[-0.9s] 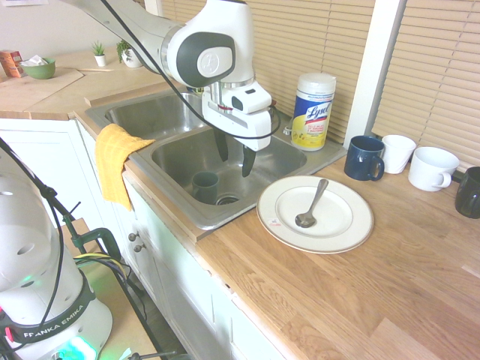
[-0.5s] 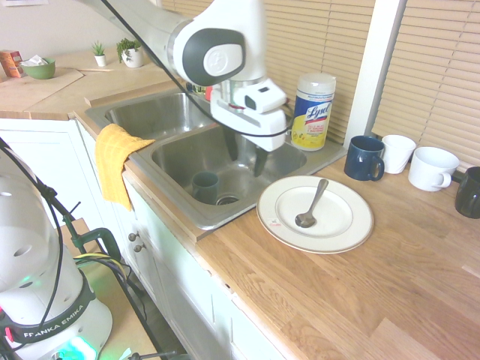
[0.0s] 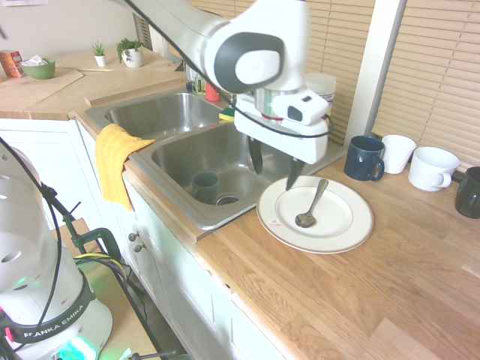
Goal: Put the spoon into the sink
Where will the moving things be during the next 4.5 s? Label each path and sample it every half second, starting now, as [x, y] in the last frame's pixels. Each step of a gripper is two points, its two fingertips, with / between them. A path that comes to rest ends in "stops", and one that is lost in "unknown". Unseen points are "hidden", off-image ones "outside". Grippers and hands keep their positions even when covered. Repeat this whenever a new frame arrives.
metal spoon: [311, 205] [311, 205] [311, 205] [311, 205] [312, 200] [313, 195] [313, 191] [263, 155] [235, 177] hidden
robot gripper: [259, 174]/[287, 190] [278, 187]/[310, 200] [289, 196]/[312, 207] [300, 205]/[313, 213] [304, 201]/[314, 207] [308, 196]/[315, 200] [312, 191]/[316, 193] [262, 155]/[266, 156] [234, 182]/[238, 182] [235, 209]/[239, 210]

